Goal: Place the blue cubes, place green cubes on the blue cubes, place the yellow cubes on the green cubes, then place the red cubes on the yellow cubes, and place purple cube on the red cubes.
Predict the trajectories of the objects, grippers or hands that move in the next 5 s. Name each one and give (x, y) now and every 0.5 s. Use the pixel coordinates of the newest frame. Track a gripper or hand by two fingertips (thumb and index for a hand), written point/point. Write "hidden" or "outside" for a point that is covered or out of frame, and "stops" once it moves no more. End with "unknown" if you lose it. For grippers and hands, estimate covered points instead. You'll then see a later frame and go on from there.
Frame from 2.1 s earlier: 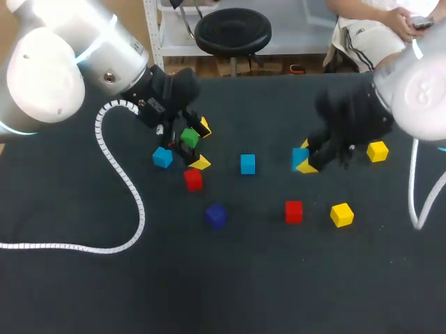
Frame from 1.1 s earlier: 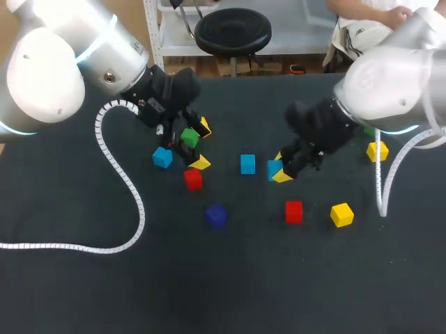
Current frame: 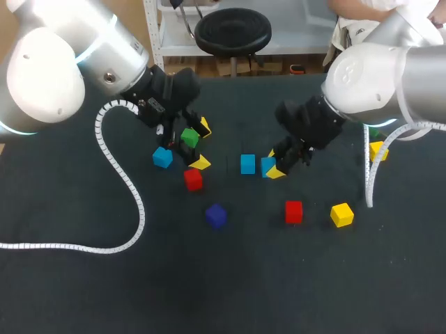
robot's right gripper: (270, 175)/(269, 166) (270, 176)/(269, 167) (268, 173)/(267, 164) (270, 172)/(268, 163) (269, 172)/(268, 163) (268, 173)/(267, 163) (268, 172)/(268, 163) (268, 172)/(268, 163) (267, 171)/(267, 162) (269, 177)/(267, 157) (273, 176)/(269, 148)

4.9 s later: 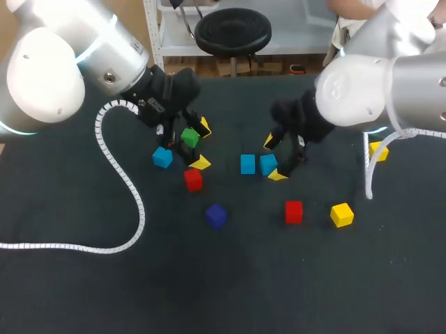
robot's right gripper: (272, 177)/(268, 149) (271, 170)/(269, 158) (270, 169)/(269, 159) (271, 170)/(269, 160) (270, 170)/(269, 160) (269, 169)/(269, 159) (270, 175)/(269, 157) (278, 170)/(278, 142) (301, 172)/(302, 142) (312, 165)/(313, 136) (326, 164)/(323, 135)

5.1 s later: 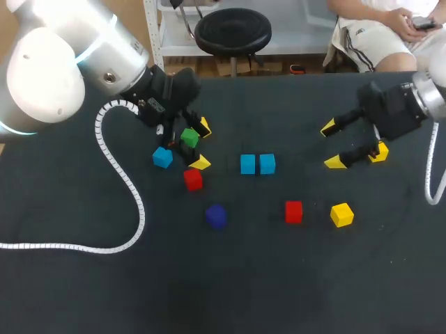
robot's left gripper: (206, 135)/(205, 165) (206, 135)/(205, 165) (164, 143)/(160, 175) (153, 150)/(147, 180) (153, 150)/(146, 180) (149, 129)/(134, 161) (154, 132)/(138, 160) (165, 146)/(150, 170) (163, 143)/(150, 167) (162, 149)/(153, 167) (161, 155)/(156, 164)

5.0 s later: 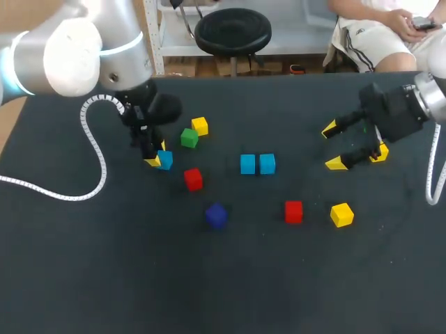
blue cube: (164, 160) (172, 155) (180, 155) (189, 156) (198, 156) (204, 157) (224, 160) (229, 169) (227, 175) (224, 175) (222, 166)
robot's left gripper: (161, 155)/(156, 164) (163, 154)/(163, 163) (178, 144)/(176, 155) (190, 149)/(189, 159) (193, 152)/(192, 162) (193, 152)/(192, 161) (218, 155)/(217, 166) (226, 165)/(226, 175) (222, 172)/(222, 181) (218, 171)/(219, 180) (216, 161)/(216, 171)

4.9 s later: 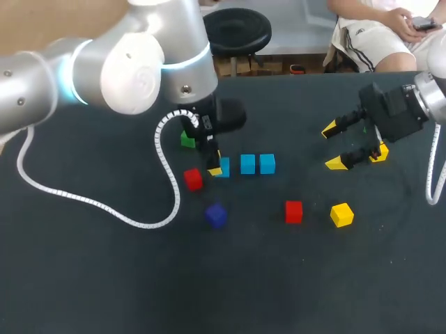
human hand on the left: (411, 24)/(425, 35) (411, 24)/(425, 35) (413, 19)/(426, 34) (413, 19)/(426, 34) (414, 19)/(426, 34) (412, 19)/(427, 33) (417, 16)/(425, 34) (413, 17)/(424, 35) (409, 19)/(424, 35) stops

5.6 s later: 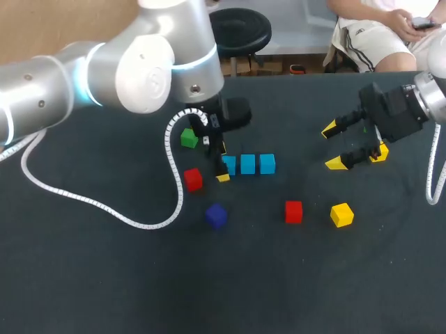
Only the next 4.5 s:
robot's left gripper: (221, 154)/(224, 178) (215, 153)/(220, 181) (216, 146)/(221, 178) (213, 126)/(215, 162) (200, 126)/(204, 165) (207, 125)/(209, 164) (208, 135)/(207, 174) (224, 143)/(222, 166) (222, 148)/(219, 170) (221, 155)/(219, 172)

